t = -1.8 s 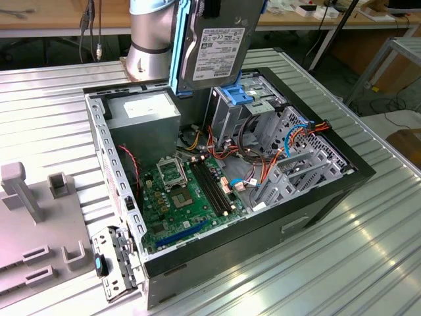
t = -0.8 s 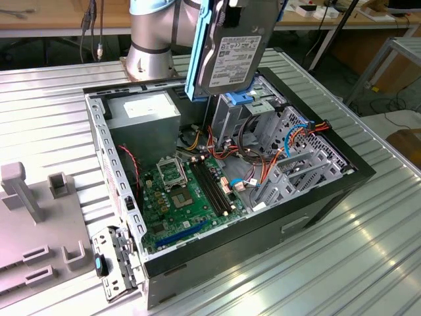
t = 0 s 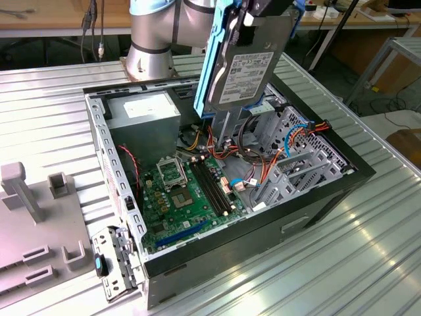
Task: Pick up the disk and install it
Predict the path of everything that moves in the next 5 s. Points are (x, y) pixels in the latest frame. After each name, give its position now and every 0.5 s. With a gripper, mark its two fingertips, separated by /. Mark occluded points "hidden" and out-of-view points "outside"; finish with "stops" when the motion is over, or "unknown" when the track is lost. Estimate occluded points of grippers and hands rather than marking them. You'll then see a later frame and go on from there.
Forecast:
hard disk in blue caddy: (246, 59) (257, 71) (264, 80) (272, 86) (283, 89) (298, 90) (305, 90) (309, 90) (313, 90) (315, 91) (317, 91)
gripper: (231, 29)/(243, 42) (240, 42)/(253, 56) (249, 53)/(263, 68) (255, 60)/(269, 75) (272, 62)/(287, 78) (290, 64)/(305, 78) (299, 65)/(314, 79) (304, 65)/(319, 79) (307, 66)/(322, 79) (309, 66)/(324, 79) (311, 66)/(325, 79)

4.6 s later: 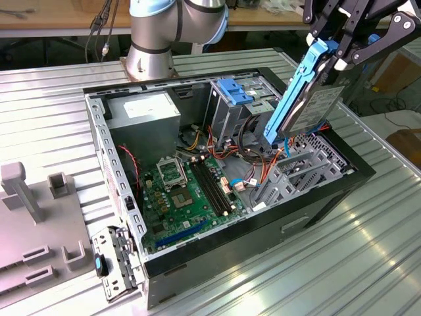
hard disk in blue caddy: (316, 91) (317, 92) (318, 92) (319, 93) (322, 96) (329, 101) (331, 108) (330, 113) (328, 117) (324, 125) (323, 126)
gripper: (310, 66)/(325, 79) (311, 66)/(325, 79) (311, 66)/(325, 79) (313, 66)/(328, 79) (315, 72)/(329, 86) (326, 75)/(340, 88) (329, 84)/(343, 97) (326, 91)/(340, 104) (325, 95)/(338, 107) (320, 107)/(331, 119) (320, 106)/(332, 119)

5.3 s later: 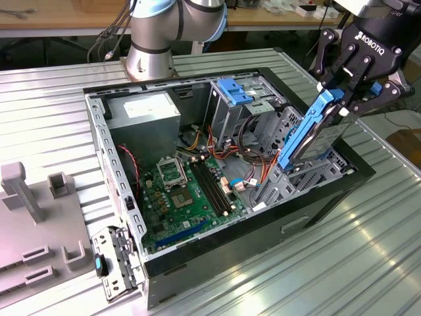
gripper: (320, 106)/(332, 119) (320, 107)/(332, 119) (322, 107)/(334, 120) (321, 108)/(333, 121) (319, 110)/(332, 122) (317, 112)/(329, 124) (318, 114)/(330, 126) stops

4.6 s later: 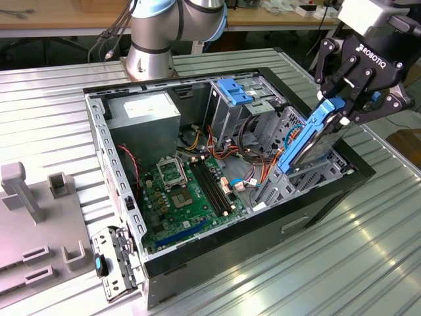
hard disk in blue caddy: (322, 133) (321, 134) (320, 135) (320, 135) (318, 138) (316, 141) (314, 144) (312, 146) (310, 148) (309, 151) (306, 153)
gripper: (321, 115)/(333, 128) (321, 115)/(333, 128) (320, 117)/(332, 130) (319, 118)/(331, 131) (317, 122)/(329, 134) (316, 124)/(327, 137) (314, 127)/(325, 140) (312, 130)/(323, 143) (311, 133)/(322, 145) (308, 136)/(319, 149) (306, 139)/(317, 152)

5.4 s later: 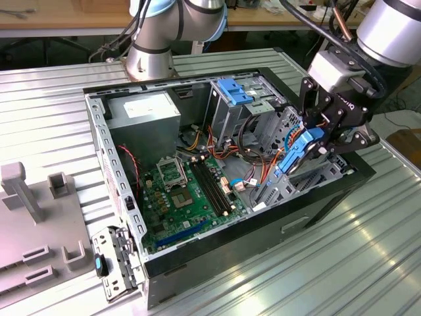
gripper: (304, 143)/(314, 156) (301, 147)/(311, 160) (299, 151)/(309, 163) (299, 152)/(308, 164) (298, 151)/(310, 166) (298, 151)/(310, 165) (300, 146)/(312, 161) (304, 141)/(316, 156) (308, 137)/(321, 152) (306, 138)/(319, 153) (300, 141)/(313, 156)

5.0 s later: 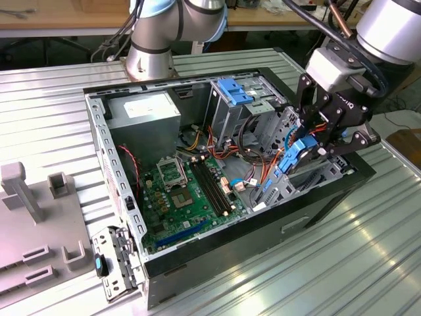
hard disk in blue caddy: (299, 162) (300, 163) (300, 164) (301, 163) (294, 173) (290, 178) stops
gripper: (300, 141)/(313, 156) (301, 143)/(314, 159) (301, 144)/(314, 160) (306, 142)/(319, 157) (306, 140)/(320, 155) (306, 139)/(319, 154) (310, 141)/(320, 151) (320, 145)/(320, 146) (326, 144)/(326, 144) (326, 144)/(326, 144) (333, 141)/(334, 141)

